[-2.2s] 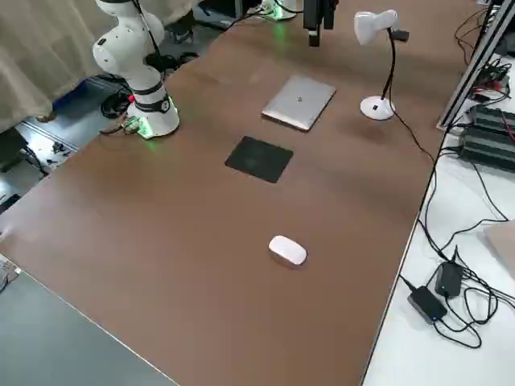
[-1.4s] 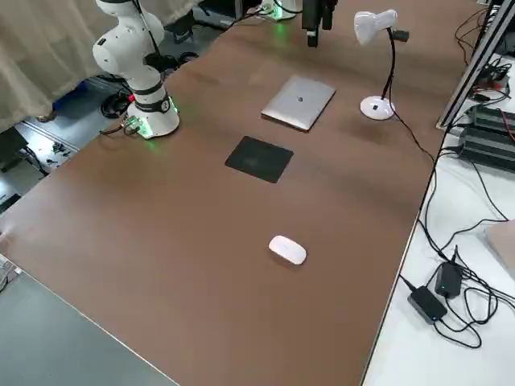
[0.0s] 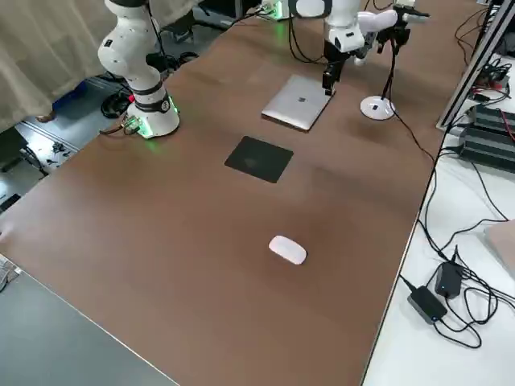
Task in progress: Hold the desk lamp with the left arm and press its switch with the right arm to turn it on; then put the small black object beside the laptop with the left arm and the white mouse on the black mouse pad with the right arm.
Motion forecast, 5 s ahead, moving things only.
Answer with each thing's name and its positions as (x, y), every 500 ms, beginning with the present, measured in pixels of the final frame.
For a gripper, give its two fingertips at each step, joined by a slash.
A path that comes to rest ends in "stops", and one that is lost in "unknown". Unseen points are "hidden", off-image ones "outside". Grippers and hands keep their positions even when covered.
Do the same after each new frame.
left gripper: (327, 95)/(330, 92) (349, 91)/(351, 88) (362, 94)/(364, 92) (373, 100)/(375, 97) (375, 104)/(377, 101) (374, 109)/(377, 106) (375, 109)/(377, 106) (375, 109)/(377, 106) (375, 109)/(378, 106) stops
right gripper: (379, 52)/(396, 54) (378, 72)/(398, 73) (378, 82)/(398, 84) (378, 90)/(398, 92) (381, 92)/(395, 95) (383, 95)/(389, 96) (383, 95)/(389, 96) (383, 95)/(389, 96) (383, 94)/(390, 96) (381, 92)/(394, 94) (380, 89)/(398, 91)

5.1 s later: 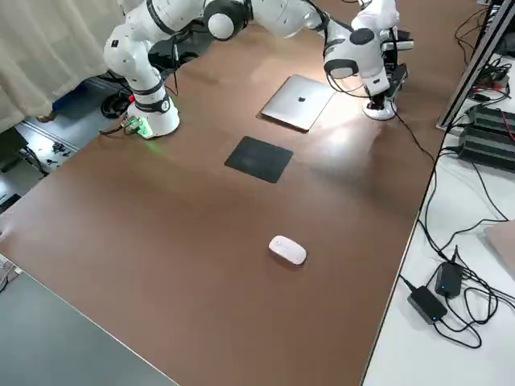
white computer mouse: (287, 250) (287, 250) (287, 250) (287, 250) (287, 250) (287, 250) (287, 250) (287, 250) (287, 250) (287, 250) (289, 239)
small black box: (400, 35) (400, 35) (400, 35) (400, 35) (400, 35) (400, 35) (400, 35) (400, 35) (400, 35) (400, 35) (388, 40)
left gripper: (380, 109)/(382, 107) (366, 132)/(369, 130) (353, 155)/(356, 152) (309, 201)/(312, 198) (277, 236)/(283, 231) (277, 244)/(286, 234) (276, 252)/(289, 238) (278, 259)/(292, 244) (278, 259)/(291, 245) (278, 260)/(291, 245) (280, 248)/(293, 234)
right gripper: (380, 88)/(399, 91) (383, 67)/(402, 69) (386, 45)/(404, 46) (393, 24)/(407, 25) (398, 15)/(408, 16) (398, 21)/(406, 24) (397, 28)/(405, 31) (396, 34)/(404, 38) (396, 34)/(404, 38) (397, 34)/(403, 38) (385, 38)/(392, 43)

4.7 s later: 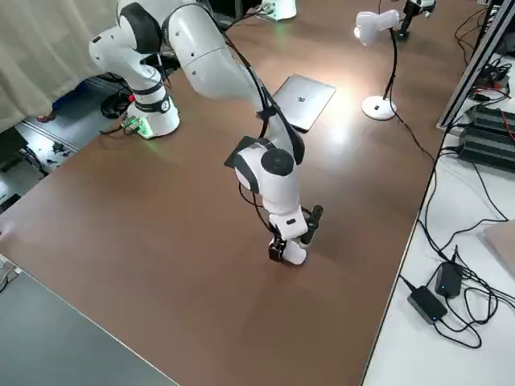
white computer mouse: (287, 250) (290, 231) (293, 212) (295, 193) (280, 174) (264, 155) stops
small black box: (400, 35) (380, 43) (361, 51) (341, 59) (335, 63) (329, 67) stops
left gripper: (278, 260)/(291, 245) (281, 240)/(294, 226) (285, 221)/(297, 206) (289, 202)/(301, 187) (272, 181)/(284, 168) (255, 160)/(267, 149) (263, 140)/(275, 126) (277, 119)/(290, 102) (292, 99)/(305, 78) (296, 86)/(310, 65) (297, 77)/(312, 57)
right gripper: (397, 34)/(403, 38) (377, 42)/(384, 46) (358, 49)/(365, 54) (338, 57)/(346, 62) (332, 61)/(340, 66) (326, 65)/(334, 70) outside outside outside outside outside

